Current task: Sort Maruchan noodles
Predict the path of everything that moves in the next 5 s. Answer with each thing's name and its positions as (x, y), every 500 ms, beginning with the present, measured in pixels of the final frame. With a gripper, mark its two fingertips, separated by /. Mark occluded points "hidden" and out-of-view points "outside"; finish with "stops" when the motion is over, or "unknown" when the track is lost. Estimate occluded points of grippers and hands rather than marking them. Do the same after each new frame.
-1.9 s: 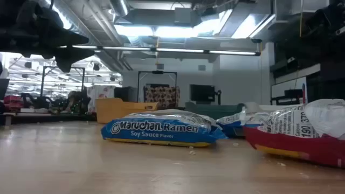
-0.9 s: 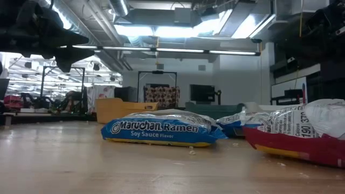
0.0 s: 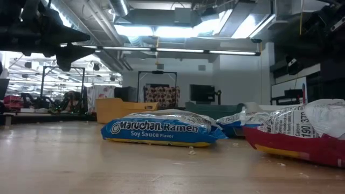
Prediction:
left gripper: (91, 37)/(96, 51) (93, 27)/(96, 40) (95, 33)/(96, 45) (95, 33)/(95, 46) (94, 26)/(95, 40) (92, 21)/(96, 38) (93, 25)/(95, 42) (94, 30)/(96, 45) (95, 33)/(96, 48) stops
right gripper: (277, 44)/(291, 37) (274, 13)/(283, 3) (272, 47)/(278, 41) (268, 82)/(273, 81) (267, 101)/(271, 105) (268, 106)/(278, 107) (263, 116)/(286, 118) (259, 108)/(271, 111) (261, 109)/(272, 112) (263, 117)/(284, 119) (256, 117)/(277, 119)

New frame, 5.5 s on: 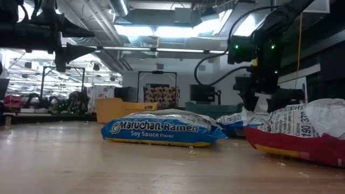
blue ramen packet: hidden (238, 119) (227, 106) (209, 85) (205, 78) (189, 78) (157, 77) (132, 79) (129, 90) hidden hidden
right gripper: (250, 117)/(270, 119) (251, 119)/(260, 120) (241, 107)/(246, 108) (223, 85)/(227, 87) (218, 78)/(221, 80) (201, 77)/(203, 79) (169, 78)/(172, 80) (146, 80)/(149, 83) (143, 89)/(146, 92) (141, 86)/(159, 96) (155, 92)/(176, 100)

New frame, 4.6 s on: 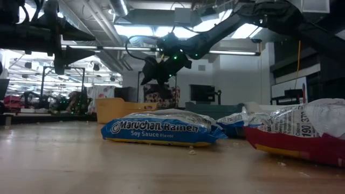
blue soy sauce ramen packet: (163, 128) (163, 128) (163, 128) (163, 128) (158, 127) (144, 123) (137, 104) (130, 84) (132, 73) (141, 76) (134, 86)
right gripper: (141, 85)/(162, 97) (159, 94)/(180, 101) (178, 103)/(198, 104) (196, 113)/(216, 108) (202, 129)/(215, 133) (194, 127)/(198, 130) (176, 102)/(179, 105) (158, 77)/(161, 80) (150, 62)/(153, 65) (153, 65)/(156, 68) (143, 72)/(146, 75)

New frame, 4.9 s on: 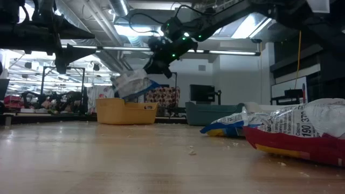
blue soy sauce ramen packet: (134, 85) (134, 93) (134, 102) (134, 106) stops
blue and white ramen packet: (240, 124) (240, 124) (240, 124) (240, 124) (240, 124) (240, 124) (239, 124) (233, 124) (220, 119) (187, 89) (148, 57)
right gripper: (143, 71)/(147, 74) (141, 75)/(144, 80) (139, 80)/(142, 86) (163, 84)/(167, 86) (204, 88)/(211, 82) (245, 92)/(255, 78) (269, 119)/(286, 121) (255, 122)/(268, 124) (246, 116)/(251, 118) (210, 88)/(214, 90) (167, 61)/(170, 63)

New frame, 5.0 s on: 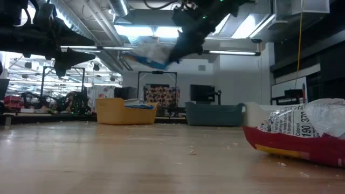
blue and white ramen packet: (148, 57) (126, 63) (127, 82) (127, 94) stops
right gripper: (167, 61)/(170, 63) (140, 67)/(142, 69) (140, 84)/(142, 86) (139, 92)/(144, 95) (165, 92)/(173, 96) (230, 97)/(242, 101) (295, 103)/(311, 106) (318, 115)/(339, 117) (312, 125)/(332, 127) (311, 123)/(328, 126) (311, 123)/(325, 125)

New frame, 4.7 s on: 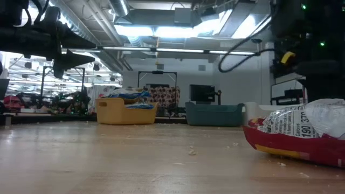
red ramen packet: (288, 127) (284, 127) (281, 127) (263, 118) (235, 104) (206, 90) (210, 103) (213, 114) stops
right gripper: (313, 121)/(329, 124) (310, 124)/(322, 126) (308, 126)/(315, 128) (287, 118)/(291, 120) (253, 102)/(256, 104) (218, 87)/(221, 89) (218, 97)/(223, 98) (227, 101)/(233, 100) (275, 88)/(282, 87) (327, 111)/(343, 114) (333, 126)/(344, 131)

